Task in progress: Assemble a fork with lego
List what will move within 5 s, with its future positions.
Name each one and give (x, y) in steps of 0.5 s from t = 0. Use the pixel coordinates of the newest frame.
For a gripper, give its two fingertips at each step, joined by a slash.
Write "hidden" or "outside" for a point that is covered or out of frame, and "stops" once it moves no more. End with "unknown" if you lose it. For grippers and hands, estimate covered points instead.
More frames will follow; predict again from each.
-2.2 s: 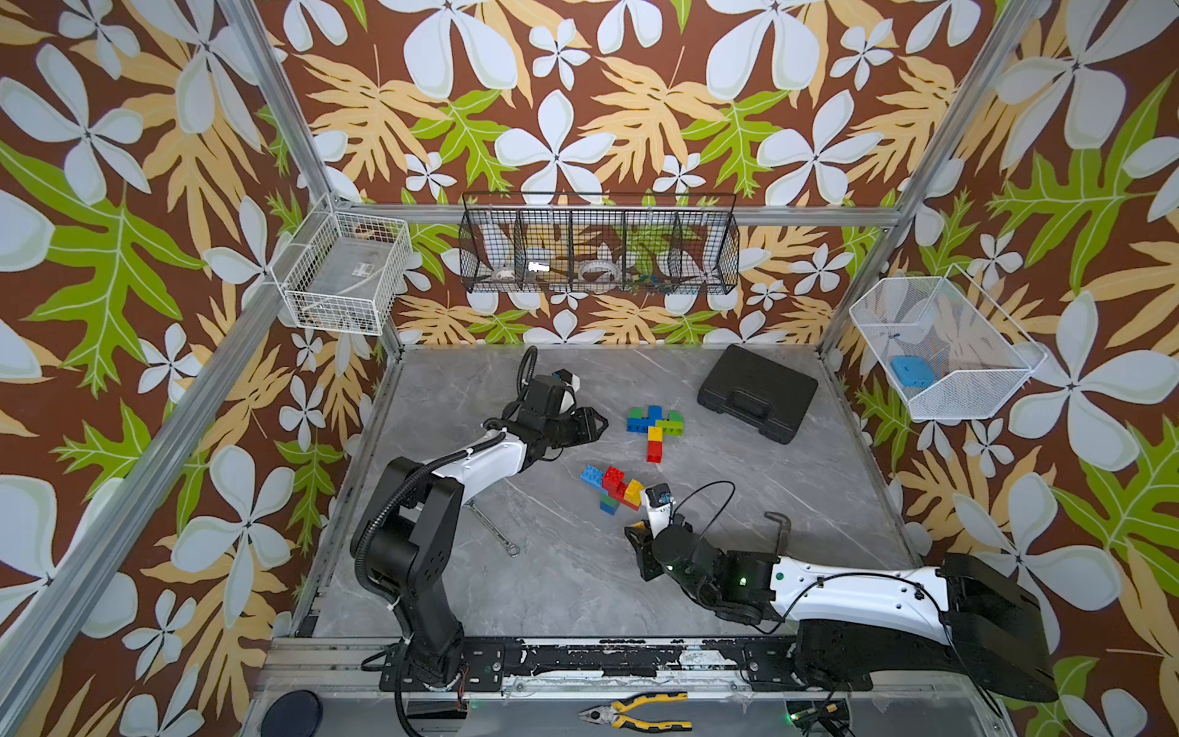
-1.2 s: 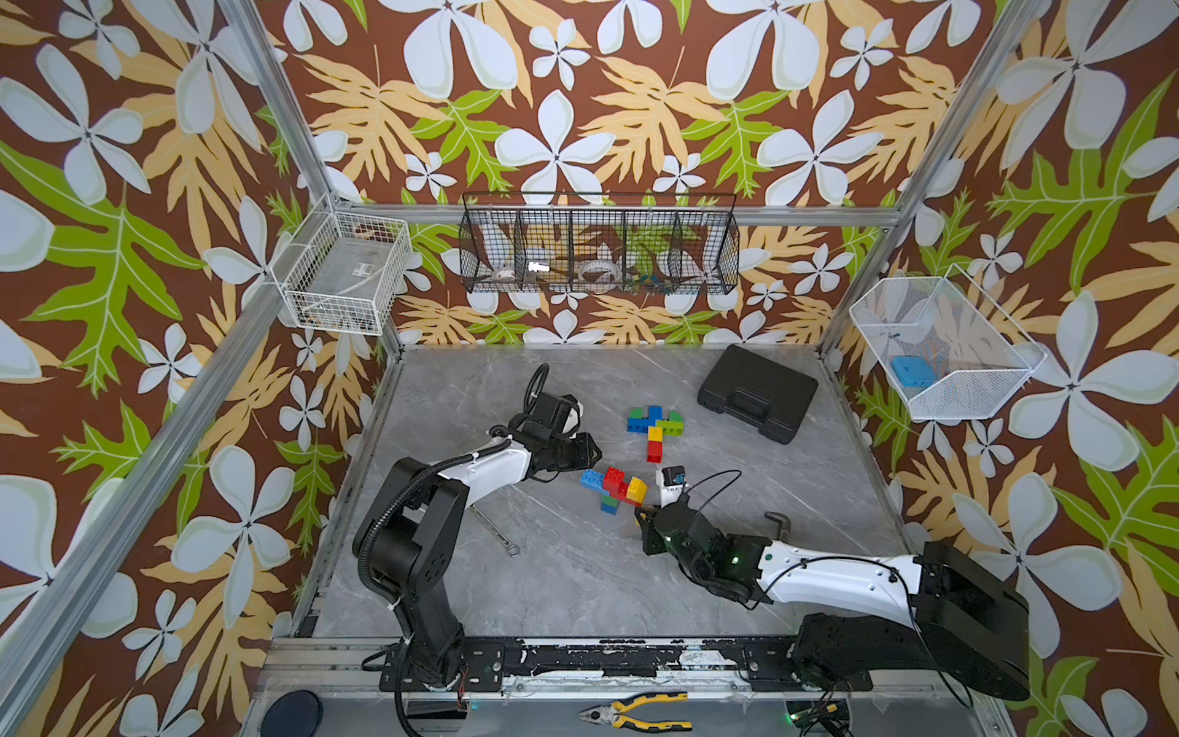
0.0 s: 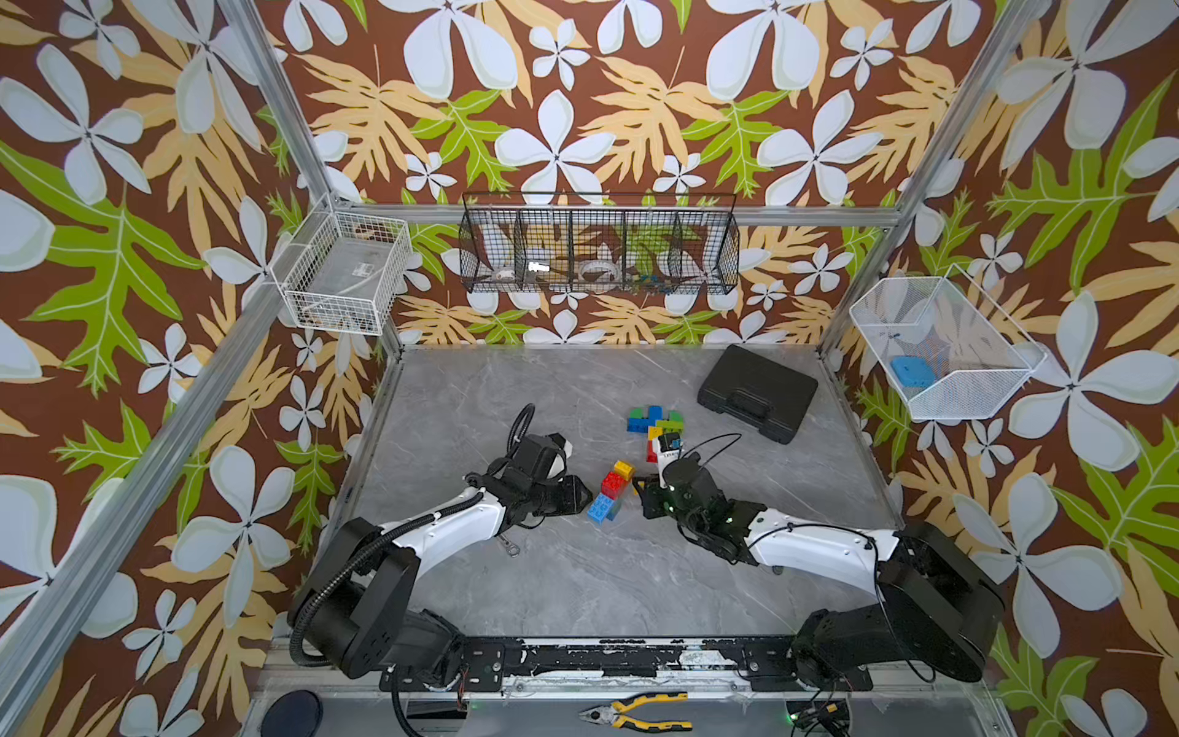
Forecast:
yellow curved lego brick: (641, 485) (633, 478) (630, 472) (627, 469) (624, 466) (632, 459) (655, 462) (667, 483) (660, 491) (643, 498) (635, 497)
robot's left gripper: (581, 499)/(593, 497) (583, 510)/(596, 509) (586, 516)/(606, 513) (592, 519)/(615, 516) (596, 520)/(620, 516) (597, 521)/(620, 516) (596, 472)/(610, 472) (607, 457)/(618, 459) (610, 465)/(618, 467) stops
robot's right gripper: (637, 479)/(648, 478) (629, 474)/(639, 471) (621, 467)/(630, 462) (614, 468)/(620, 461) (608, 467)/(613, 459) (609, 466)/(614, 459) (651, 458)/(659, 451) (661, 481)/(671, 475) (653, 485)/(662, 479) (636, 497)/(645, 489) (631, 494)/(639, 484)

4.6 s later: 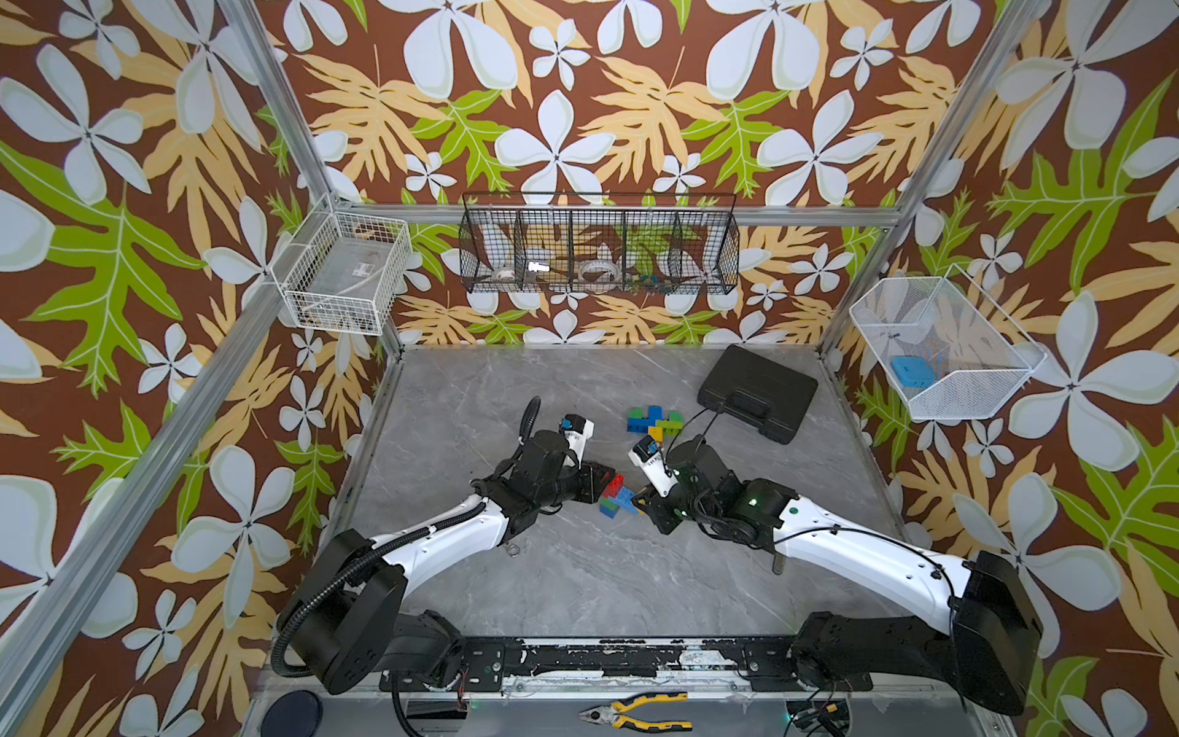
robot's right gripper: (636, 499)/(645, 491) (630, 494)/(637, 484) (629, 499)/(636, 488) (628, 497)/(634, 487) (626, 498)/(632, 488) (625, 498)/(631, 488) (618, 496)/(639, 465) (641, 487)/(665, 492) (635, 482)/(645, 498) (631, 484)/(637, 501) (631, 487)/(635, 500)

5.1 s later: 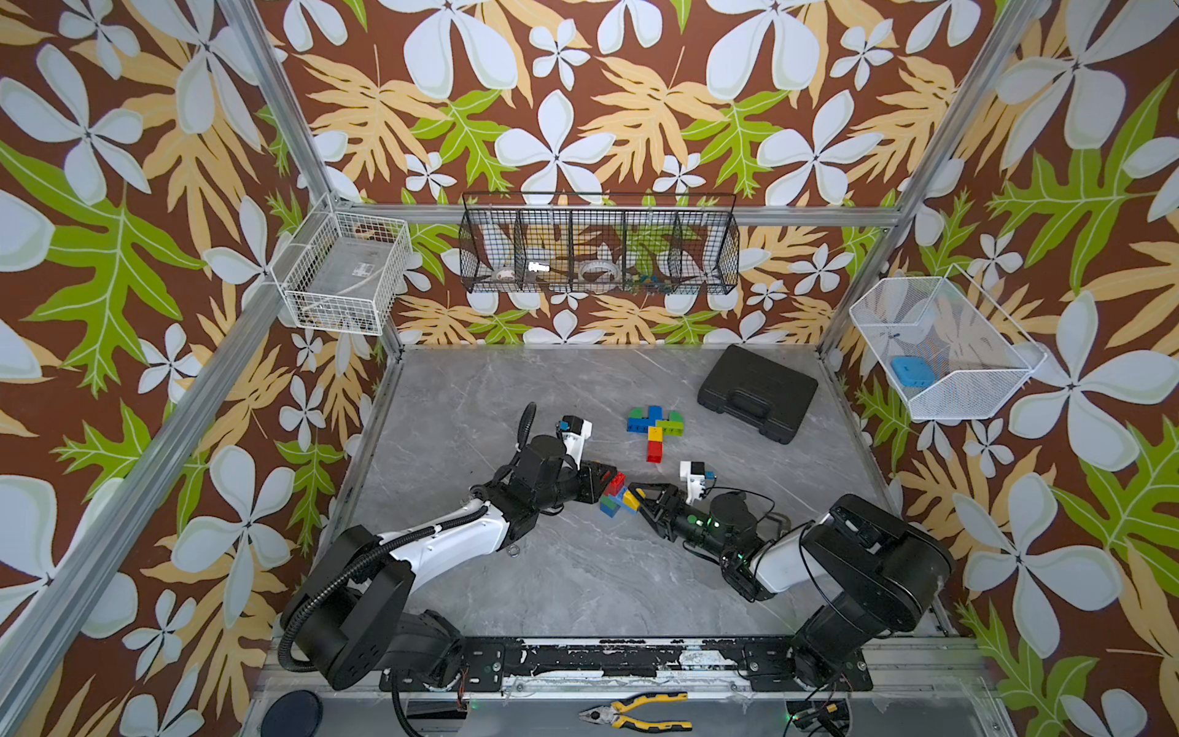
robot's left gripper: (609, 472)/(616, 473) (610, 472)/(616, 473) (610, 461)/(618, 462) (582, 470)/(592, 470) (566, 503)/(590, 504) (590, 503)/(614, 507) (592, 511)/(615, 514) (594, 531)/(616, 534) (500, 462)/(540, 455) (428, 462)/(477, 449) (431, 451)/(477, 442)
robot's right gripper: (631, 488)/(635, 500) (632, 485)/(641, 505) (645, 473)/(667, 485) (618, 478)/(650, 456) (604, 485)/(623, 465) (607, 478)/(620, 467) (603, 466)/(613, 459) (597, 460)/(610, 451) (718, 411)/(766, 412) (763, 456)/(812, 463) (758, 448)/(806, 453)

